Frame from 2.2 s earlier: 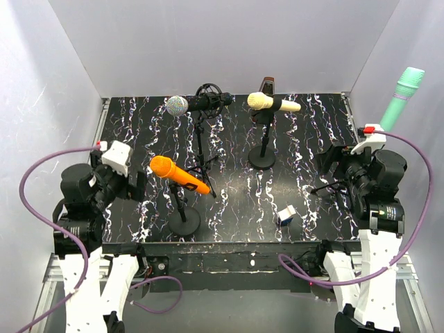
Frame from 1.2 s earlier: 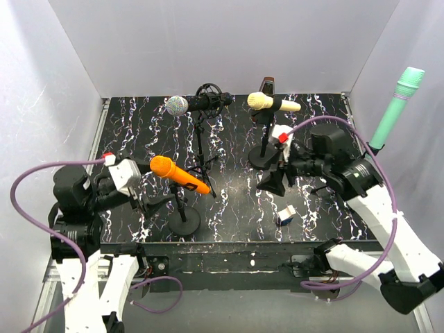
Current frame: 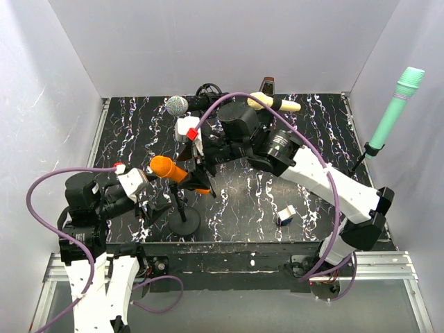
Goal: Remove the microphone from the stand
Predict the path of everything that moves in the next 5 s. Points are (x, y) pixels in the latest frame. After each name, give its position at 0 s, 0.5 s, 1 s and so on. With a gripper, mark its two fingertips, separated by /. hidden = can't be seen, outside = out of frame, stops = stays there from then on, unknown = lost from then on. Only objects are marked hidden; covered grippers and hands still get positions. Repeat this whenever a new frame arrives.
orange microphone: (178, 175) (178, 175) (178, 174) (179, 172) (190, 150) (220, 137) (262, 160) hidden hidden (277, 199) (281, 203)
robot's left gripper: (158, 176)/(173, 201) (167, 180)/(176, 198) (173, 177)/(177, 188) (176, 181)/(178, 187) (176, 179)/(178, 185) (175, 179)/(177, 185) (174, 180)/(177, 186) (174, 180)/(176, 186) (174, 180)/(176, 186) (175, 179)/(177, 186) (179, 173)/(181, 185)
robot's right gripper: (176, 186)/(175, 162) (170, 183)/(170, 172) (171, 182)/(171, 171) (173, 180)/(172, 169) (174, 164)/(175, 152) (226, 108)/(231, 95) (261, 175)/(264, 165) (274, 185)/(275, 176) (272, 194)/(272, 186) (267, 202)/(269, 182) (240, 195)/(243, 177)

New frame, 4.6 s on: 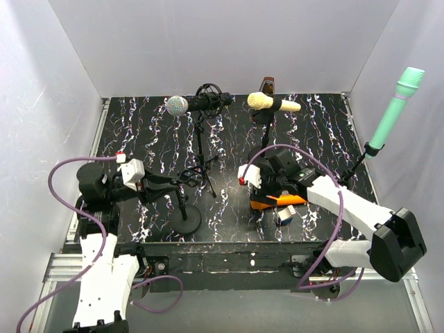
black round-base microphone stand: (186, 208) (185, 207) (185, 207) (189, 209) (194, 211) stops
robot's left gripper: (176, 178)/(178, 184) (176, 170)/(181, 187) (162, 164)/(175, 181) (177, 174)/(179, 179) (194, 182)/(194, 188) (195, 187)/(193, 193) (193, 190)/(192, 196) (192, 191)/(191, 198) (192, 190)/(190, 201) (189, 190)/(189, 195) (190, 190)/(190, 195)
robot's right gripper: (261, 200)/(263, 180) (233, 192)/(236, 173) (224, 192)/(227, 174) (222, 194)/(224, 177) (217, 207)/(216, 193) (208, 211)/(205, 200) (200, 213)/(198, 207) (198, 211)/(197, 208) (198, 210)/(197, 209) (203, 209)/(203, 208) (201, 206)/(201, 204)

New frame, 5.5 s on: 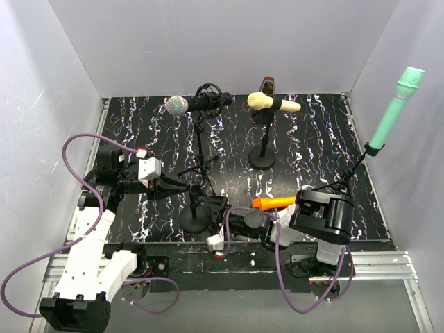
robot's left gripper: (186, 185)/(186, 189) (185, 184)/(186, 201) (187, 179)/(187, 196) (188, 182)/(187, 196) (188, 184)/(188, 194) (188, 183)/(188, 193) (188, 184)/(188, 194) (190, 180)/(189, 196) (192, 184)/(191, 191) (189, 186)/(188, 193) (186, 182)/(186, 189)
robot's right gripper: (202, 209)/(201, 197) (213, 209)/(215, 189) (213, 209)/(216, 195) (202, 209)/(204, 207) (198, 197)/(199, 198) (198, 198)/(199, 198) (199, 203)/(199, 203) (199, 205)/(199, 204) (199, 206)/(199, 205) (200, 204)/(200, 202) (201, 209)/(199, 198)

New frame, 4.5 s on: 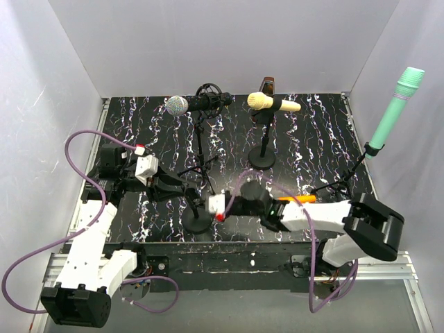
black round-base microphone stand: (196, 212) (188, 207) (188, 207) (188, 207) (188, 207) (188, 207) (188, 207) (188, 210) (187, 211) (183, 208) (181, 210)
robot's right gripper: (199, 203)/(199, 201) (204, 210)/(202, 199) (202, 189)/(206, 173) (204, 212)/(206, 209) (200, 194)/(203, 195) (195, 199)/(197, 200) (192, 198)/(194, 199) (192, 200)/(193, 200) (195, 205)/(195, 203) (191, 203)/(190, 202) (209, 214)/(205, 213)

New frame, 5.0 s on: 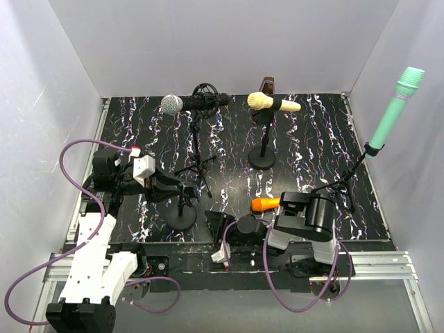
black round-base microphone stand: (181, 210) (180, 211) (176, 215) (173, 216) (171, 214) (167, 211) (154, 185) (149, 179) stops
robot's left gripper: (184, 184)/(185, 191) (180, 183)/(181, 189) (171, 193)/(174, 199) (163, 189)/(175, 212) (170, 194)/(175, 207) (163, 196)/(166, 202) (147, 171)/(153, 174) (131, 158)/(153, 167) (145, 129)/(168, 146) (147, 100)/(167, 118) (155, 94)/(172, 111)
robot's right gripper: (209, 214)/(205, 211) (239, 169)/(249, 158) (238, 131)/(253, 119) (249, 140)/(264, 129) (248, 151)/(260, 141) (246, 155)/(254, 147) (239, 173)/(244, 164) (237, 172)/(242, 163) (231, 151)/(237, 141) (221, 121)/(230, 113) (214, 107)/(221, 102)

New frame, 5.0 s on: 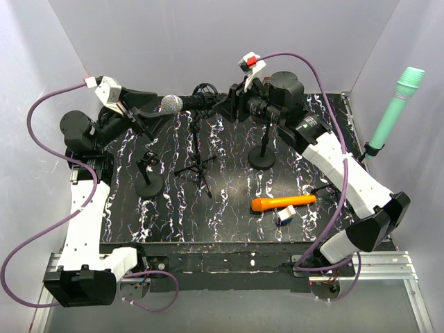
black microphone with silver head: (191, 103) (187, 99) (185, 99) (184, 101) (186, 102) (180, 106) (173, 114) (175, 128) (174, 132) (175, 133) (171, 135)
black tripod stand with shock mount: (198, 138) (196, 134) (196, 134) (196, 136) (196, 138) (189, 146) (182, 158) (184, 168) (183, 170) stops
robot's left gripper: (156, 94)/(173, 111) (166, 97)/(174, 107) (165, 95)/(173, 105) (163, 101)/(171, 113) (166, 96)/(177, 112) (168, 101)/(175, 114) (161, 107)/(167, 124) (164, 121)/(169, 138) (162, 125)/(168, 142) (161, 126)/(167, 142) (156, 127)/(164, 143)
robot's right gripper: (213, 107)/(221, 101) (212, 94)/(212, 94) (212, 93)/(212, 93) (214, 95)/(214, 95) (218, 91)/(218, 91) (214, 93)/(214, 93) (219, 96)/(219, 96) (216, 104)/(220, 100) (209, 150)/(208, 126) (189, 149)/(187, 125) (169, 137)/(170, 123)

